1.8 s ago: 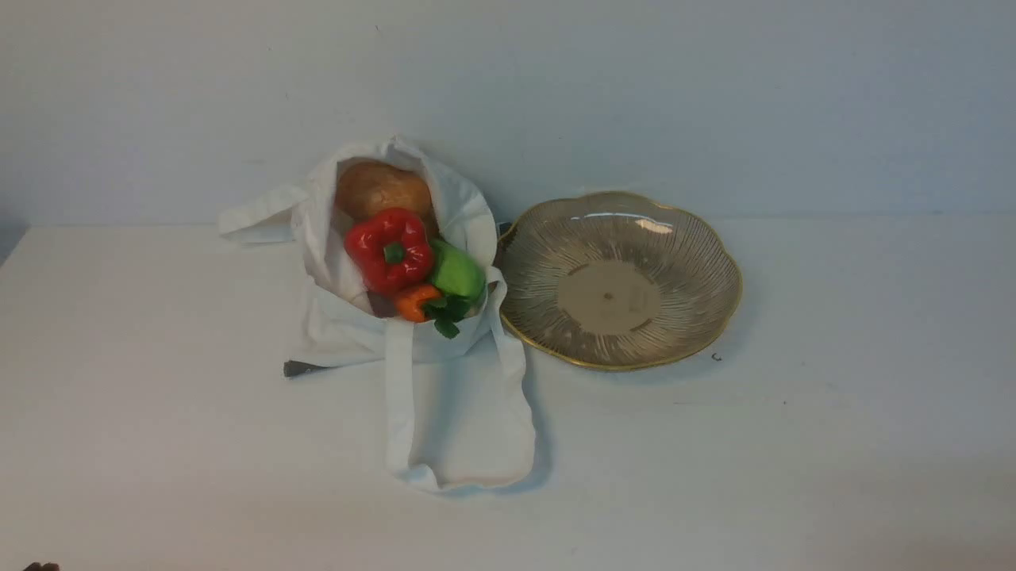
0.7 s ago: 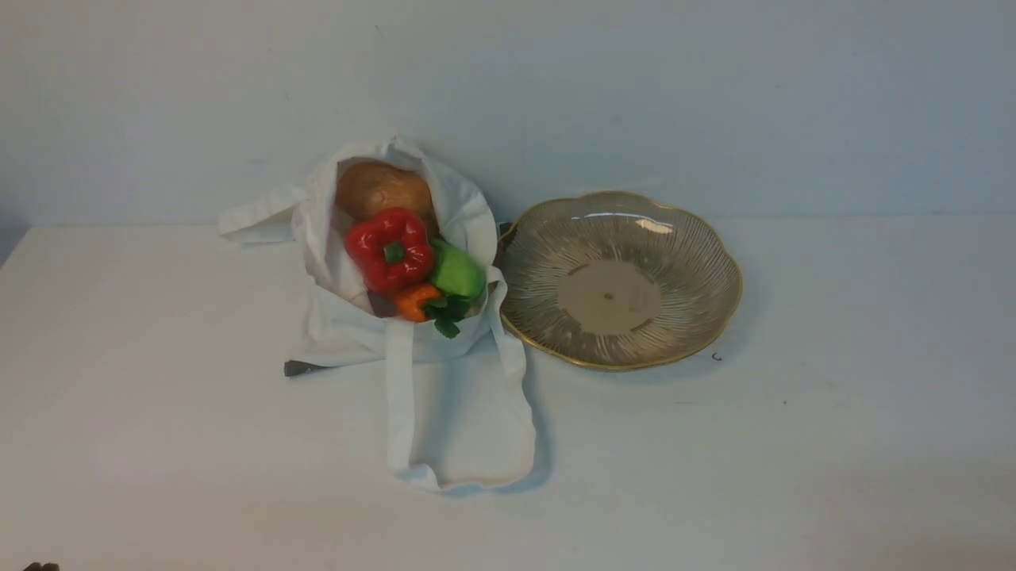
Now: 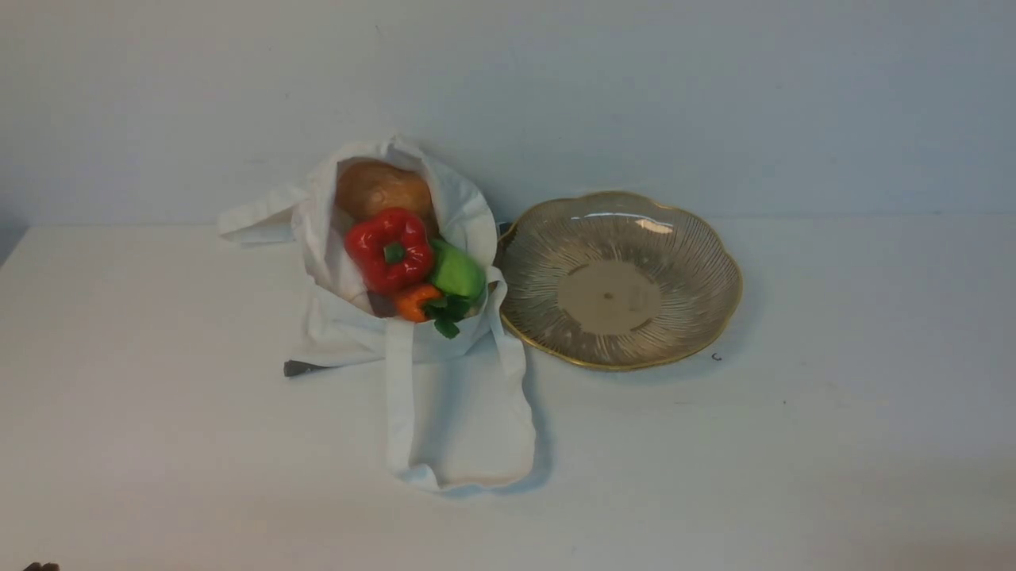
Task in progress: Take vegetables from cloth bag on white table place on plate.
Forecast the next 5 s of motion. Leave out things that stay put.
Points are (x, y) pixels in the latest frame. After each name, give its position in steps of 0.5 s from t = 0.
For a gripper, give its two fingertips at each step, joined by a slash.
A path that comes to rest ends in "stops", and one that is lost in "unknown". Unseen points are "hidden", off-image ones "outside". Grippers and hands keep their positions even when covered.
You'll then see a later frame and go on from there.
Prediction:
red bell pepper: (391, 249) (391, 249) (391, 249) (391, 249) (391, 249) (391, 249) (388, 253) (380, 266) (379, 275) (456, 237) (615, 252)
brown potato: (383, 195) (383, 195) (383, 195) (383, 195) (383, 195) hidden (383, 195) hidden hidden (379, 221) (383, 224)
robot's left gripper: outside outside (150, 531)/(150, 531) (264, 493)/(264, 493) (406, 332)/(406, 332) (379, 197)/(417, 198) (378, 204)/(446, 204) (371, 215)/(426, 223) (369, 239)/(416, 245) (421, 191)/(473, 187) (624, 212)/(674, 205)

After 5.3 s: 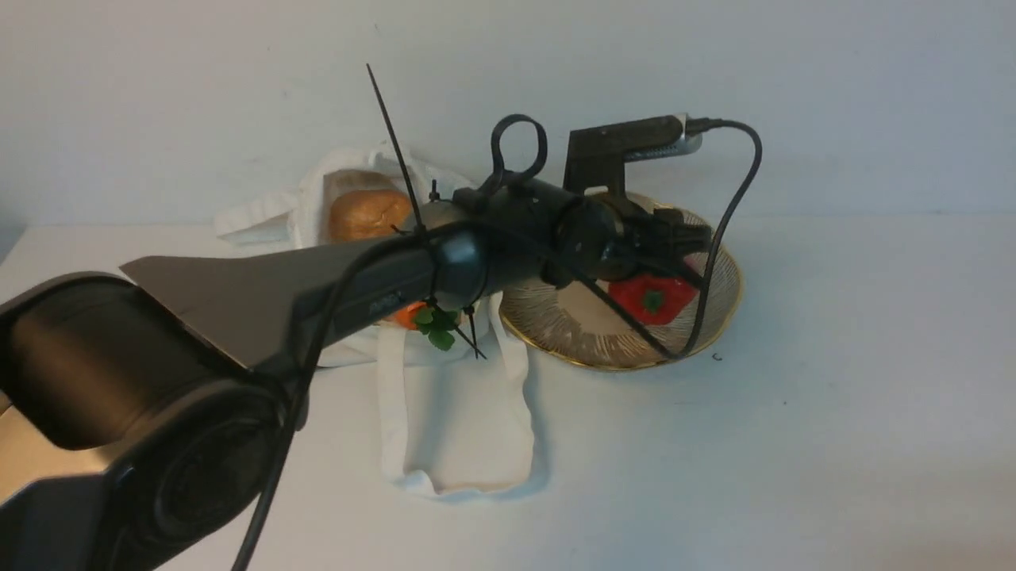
red bell pepper: (652, 287) (640, 303) stops
robot's left gripper: (641, 242)/(689, 237) (633, 243)/(696, 236) (593, 128)/(599, 130) (482, 84)/(482, 84) (386, 200)/(386, 200) (262, 383)/(262, 383) (262, 404)/(262, 404) (235, 488)/(235, 488) (76, 535)/(76, 535) outside outside

